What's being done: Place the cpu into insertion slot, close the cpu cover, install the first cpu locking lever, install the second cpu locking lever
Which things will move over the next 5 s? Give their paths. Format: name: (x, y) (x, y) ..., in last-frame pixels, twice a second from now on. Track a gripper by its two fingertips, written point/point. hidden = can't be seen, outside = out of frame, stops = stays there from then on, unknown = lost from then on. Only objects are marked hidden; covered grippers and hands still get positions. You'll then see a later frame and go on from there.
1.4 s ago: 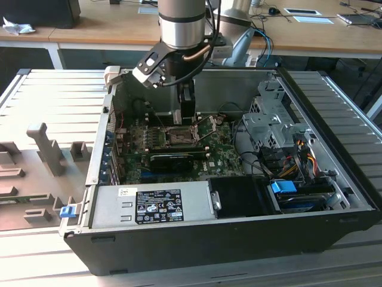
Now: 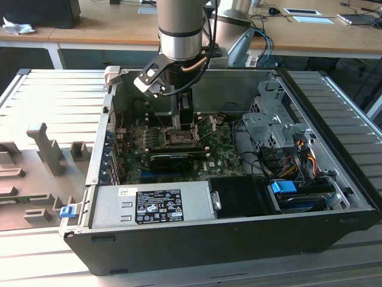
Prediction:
silver CPU chip: (182, 123) (182, 125) (181, 126) (181, 128) (180, 130) (180, 131) (179, 133) stops
gripper: (185, 130)/(184, 118) (185, 133)/(184, 121) (185, 135)/(183, 122) (184, 138)/(182, 125) (183, 138)/(181, 126) (181, 138)/(180, 126) (181, 141)/(180, 129) stops

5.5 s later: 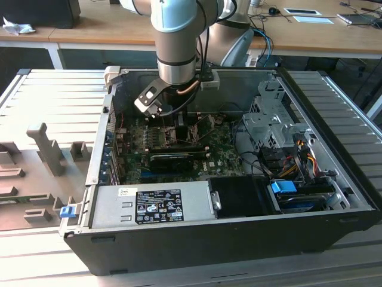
gripper: (182, 144)/(180, 130) (182, 143)/(180, 129) (183, 142)/(181, 128) (183, 140)/(181, 126) (183, 137)/(181, 126) (182, 133)/(182, 131) (182, 131)/(182, 131) (182, 130)/(182, 129) stops

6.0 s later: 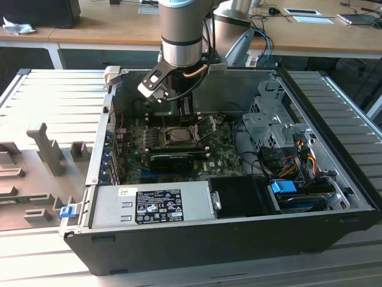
gripper: (185, 127)/(185, 127) (186, 127)/(186, 126) (187, 126)/(187, 126) (187, 125)/(187, 125) (187, 124)/(187, 124) (187, 123)/(187, 123) (187, 123)/(187, 123) (187, 122)/(187, 122) (187, 121)/(187, 121) (189, 121)/(189, 121) (190, 120)/(190, 120)

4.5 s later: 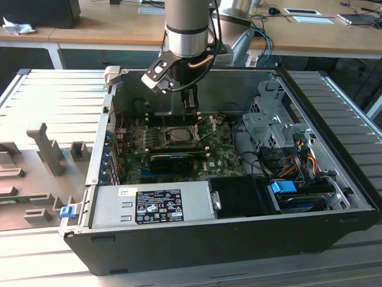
gripper: (189, 121)/(189, 121) (190, 120)/(190, 120) (195, 120)/(195, 120) (199, 120)/(199, 120) (201, 120)/(201, 120) (202, 120)/(202, 120) (203, 120)/(203, 120) (207, 120)/(207, 120) (214, 121)/(214, 120) (220, 121)/(220, 121) (224, 123)/(223, 123)

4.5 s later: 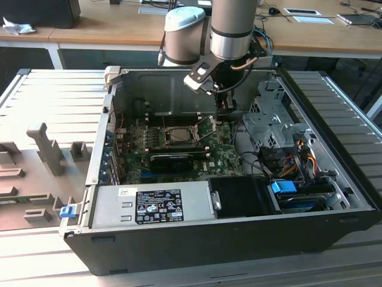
gripper: (220, 121)/(220, 121) (224, 123)/(223, 123) (220, 124)/(220, 124) (219, 124)/(219, 124) (218, 124)/(218, 124) (216, 124)/(216, 124) (215, 124)/(215, 124) stops

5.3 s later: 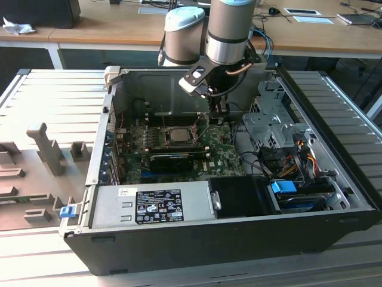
metal CPU cover frame: (201, 126) (200, 126) (200, 126) (200, 126) (200, 126) (199, 126) (199, 126) (199, 126) (193, 129) (186, 132) (180, 135)
gripper: (213, 124)/(213, 124) (212, 124)/(212, 124) (212, 124)/(212, 124) (212, 124)/(212, 124) (211, 124)/(211, 124) (211, 124)/(211, 124) (210, 124)/(210, 124) (210, 124)/(210, 124) (209, 124)/(209, 124) (206, 124)/(206, 124) (194, 127)/(194, 127)

